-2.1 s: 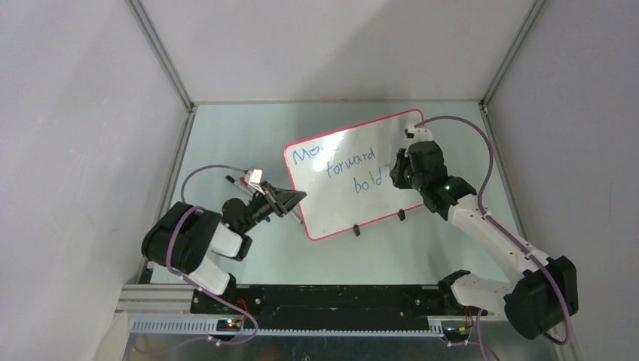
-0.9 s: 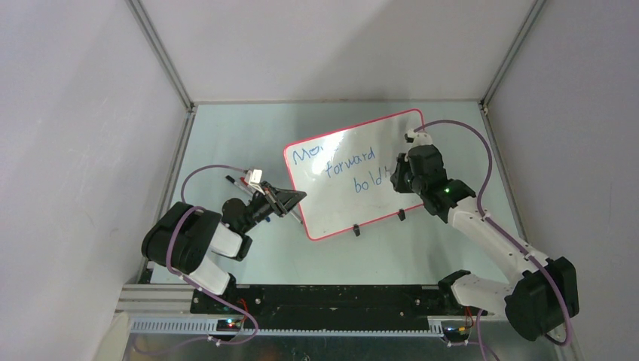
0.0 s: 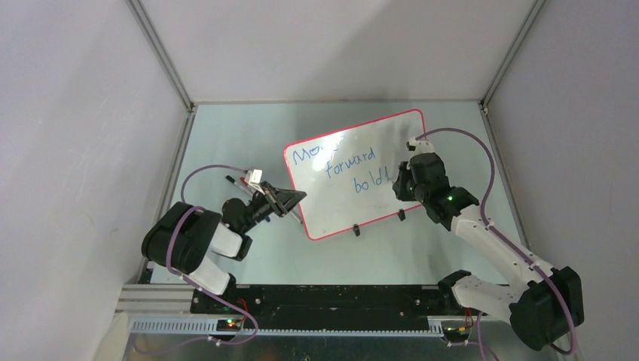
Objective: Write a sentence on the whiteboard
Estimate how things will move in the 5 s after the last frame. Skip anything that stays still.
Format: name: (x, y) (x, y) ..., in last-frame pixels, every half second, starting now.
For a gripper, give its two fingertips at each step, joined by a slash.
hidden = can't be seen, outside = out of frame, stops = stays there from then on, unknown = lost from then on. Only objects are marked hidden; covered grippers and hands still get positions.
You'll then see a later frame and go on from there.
robot's right gripper: (395, 186)/(398, 186) (400, 180)/(402, 180) (398, 179)/(400, 179) (399, 178)/(401, 178) (400, 181)/(403, 181) (399, 181)/(401, 181) (397, 180)/(400, 180) (399, 181)/(401, 181) (401, 180)/(403, 180) (402, 178)/(404, 178) (401, 175)/(403, 175)

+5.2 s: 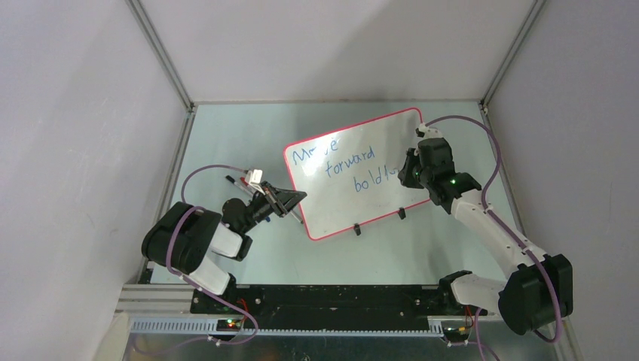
blue whiteboard marker: (410, 171) (411, 174) (412, 179) (411, 181) (408, 182) (404, 186) (396, 191) (390, 193) stops
robot's left gripper: (304, 192)/(304, 192) (304, 192)/(304, 192) (304, 192)/(304, 192) (304, 192)/(304, 192) (304, 192)/(304, 192) (303, 192)/(304, 192) (293, 193)/(297, 196) (265, 191)/(282, 193) (243, 209)/(261, 200) (240, 220)/(257, 204) (243, 216)/(256, 202)
robot's right gripper: (401, 175)/(403, 175) (401, 177)/(404, 177) (402, 185)/(404, 185) (399, 188)/(401, 189) (397, 189)/(399, 189) (398, 181)/(400, 181) (387, 190)/(389, 189) stops

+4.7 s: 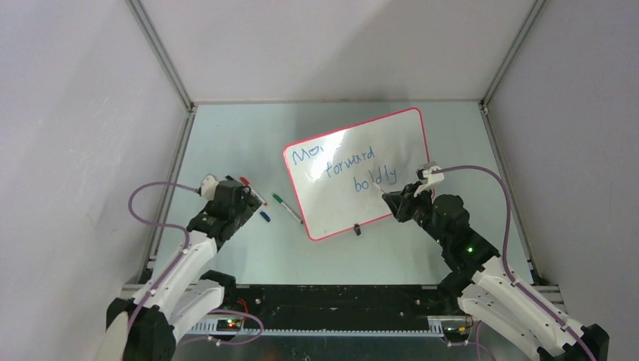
blue whiteboard marker: (387, 196) (387, 197) (385, 198) (381, 200) (364, 210) (321, 221) (303, 225) (300, 223) (302, 221) stops
blue marker cap: (266, 216) (266, 216) (264, 215) (261, 213) (262, 210) (268, 208) (272, 206) stops
robot's left gripper: (241, 217)/(255, 201) (249, 218)/(260, 208) (257, 221)/(264, 214) (260, 214)/(260, 214) (257, 206)/(257, 206) (263, 205)/(263, 205) (267, 203)/(267, 203) stops
robot's right gripper: (384, 194)/(386, 194) (382, 194)/(384, 193) (383, 194)/(385, 194) (382, 194)/(384, 194) (355, 208)/(357, 206) (314, 219)/(316, 218) (298, 224)/(300, 222) (295, 223)/(296, 221) (297, 218)/(299, 216) stops

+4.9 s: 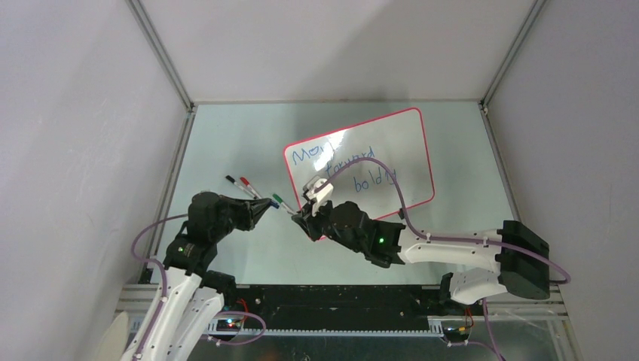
blue whiteboard marker: (299, 217) (296, 219) (288, 216) (280, 212) (271, 216) (262, 226) (257, 231) stops
blue marker cap: (274, 204) (272, 207) (268, 202) (265, 197) (258, 204) (250, 212) (246, 217) stops
robot's left gripper: (270, 202)/(270, 202) (267, 205)/(267, 205) (271, 202)/(271, 202) (262, 194)/(262, 194) (255, 200)/(255, 200) (245, 214)/(245, 214) (232, 210)/(255, 195) (221, 193)/(247, 185) (204, 180)/(233, 174) (196, 179)/(224, 171) (203, 179)/(230, 173)
robot's right gripper: (293, 216)/(295, 214) (291, 216)/(292, 214) (285, 211)/(287, 209) (273, 202)/(275, 200) (270, 220)/(287, 201) (314, 217)/(334, 201) (402, 200)/(425, 200) (437, 195)/(455, 200) (430, 180)/(448, 182) (425, 174)/(452, 179) (428, 175)/(456, 180)

